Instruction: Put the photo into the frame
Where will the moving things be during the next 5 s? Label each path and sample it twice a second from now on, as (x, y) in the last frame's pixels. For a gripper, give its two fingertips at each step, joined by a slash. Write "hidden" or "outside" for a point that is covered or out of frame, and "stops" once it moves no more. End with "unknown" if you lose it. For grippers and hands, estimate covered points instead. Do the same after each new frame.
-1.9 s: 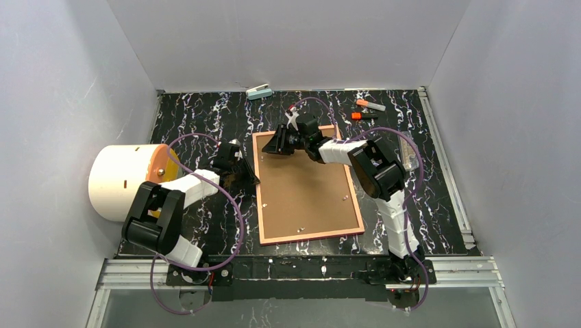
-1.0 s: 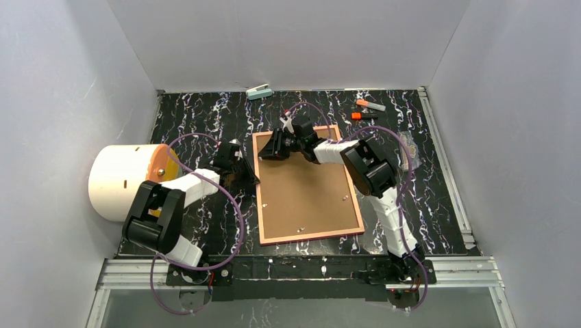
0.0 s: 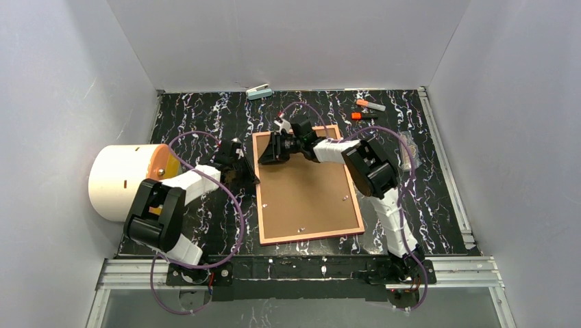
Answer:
robot's left gripper: (256, 183)/(259, 181) (254, 186)/(260, 183) (256, 195)/(260, 193) stops
robot's right gripper: (259, 161)/(262, 162) (274, 190)/(279, 192) (266, 203)/(273, 206) (263, 206)/(268, 208) (259, 204)/(264, 206) (260, 206)/(264, 207) (277, 199)/(285, 200) (298, 210)/(305, 209) (296, 218)/(301, 217) (298, 225)/(300, 224) (297, 228)/(300, 227)

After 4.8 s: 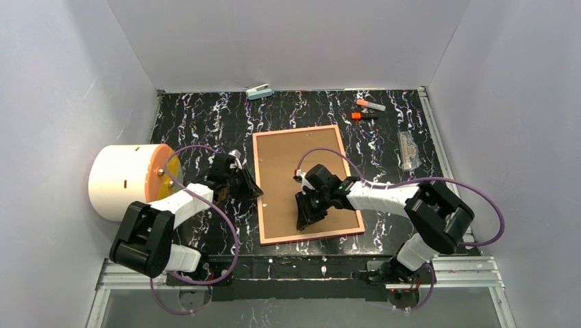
wooden picture frame with brown backing: (304, 184) (304, 184) (304, 184) (304, 184) (304, 184) (302, 183) (296, 181) (280, 175) stops
robot's left gripper: (259, 194)/(262, 192) (259, 193)/(263, 191) (259, 193)/(263, 191) (254, 193)/(260, 190) (249, 193)/(260, 188) (250, 186)/(267, 179) (253, 172)/(270, 166) (239, 157)/(256, 151) (224, 160)/(249, 152) (215, 196)/(241, 185) (221, 220)/(247, 209)
robot's right gripper: (297, 227)/(300, 226) (299, 229)/(299, 229) (299, 229)/(299, 229) (312, 198)/(322, 197) (345, 183)/(368, 189) (338, 191)/(358, 199) (328, 197)/(346, 206) (296, 206)/(313, 212) (302, 186)/(323, 187) (304, 124)/(322, 127) (302, 123)/(319, 126)

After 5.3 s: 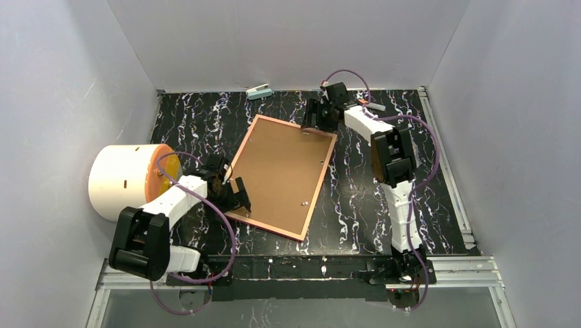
wooden picture frame with brown backing: (276, 176) (285, 179) (290, 180) stops
robot's left gripper: (226, 222)/(250, 210) (229, 197)/(251, 190) (225, 187)/(246, 179) (218, 180)/(227, 176) (225, 185)/(229, 182) stops
robot's right gripper: (302, 128)/(319, 130) (329, 144)/(345, 150) (333, 147)/(349, 154) (283, 154)/(285, 155) (244, 178)/(245, 178) (231, 194)/(231, 194) (233, 194)/(233, 194) (235, 192)/(236, 192) stops

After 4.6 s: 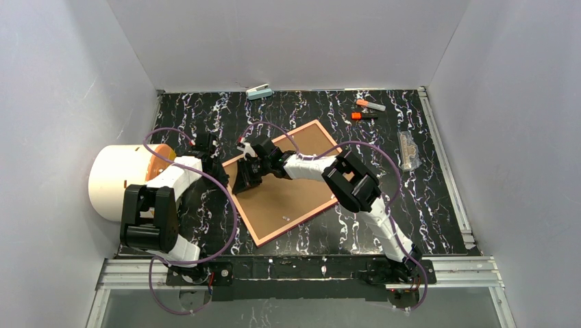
robot's left gripper: (223, 186)/(226, 185) (223, 186)/(226, 185) (223, 186)/(226, 185) (223, 186)/(226, 185) (223, 186)/(226, 185) (223, 186)/(226, 185) (221, 178)/(225, 176) (252, 173)/(258, 170) (262, 189)/(267, 188) stops
robot's right gripper: (233, 191)/(234, 191) (236, 189)/(238, 188) (236, 185)/(237, 185) (238, 192)/(238, 192) (236, 190)/(236, 190) (235, 189)/(236, 189) (255, 169)/(258, 169) (284, 200)/(286, 199) (283, 210)/(283, 210) (280, 218)/(280, 218) (281, 224)/(281, 224)

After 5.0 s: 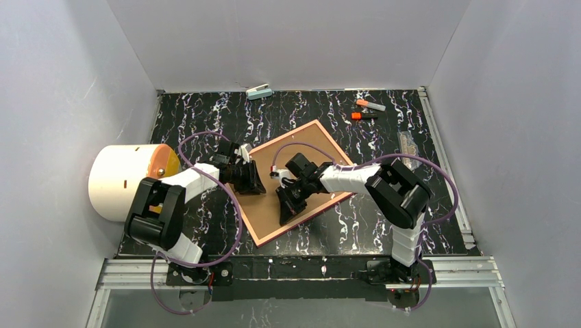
robot's left gripper: (261, 193)/(265, 191) (258, 192)/(263, 191) (256, 195)/(261, 193) (255, 194)/(260, 193) (259, 182)/(266, 180) (292, 179)/(300, 179) (295, 185)/(302, 186) (294, 185)/(301, 186) (293, 184)/(300, 185) (289, 172)/(300, 174) (282, 179)/(292, 181)
robot's right gripper: (281, 224)/(281, 224) (280, 218)/(281, 218) (283, 221)/(283, 221) (284, 220)/(285, 220) (302, 173)/(306, 174) (323, 175)/(326, 176) (324, 190)/(326, 190) (330, 195)/(332, 196) (326, 191)/(330, 192) (326, 150)/(335, 153) (328, 157)/(336, 158)

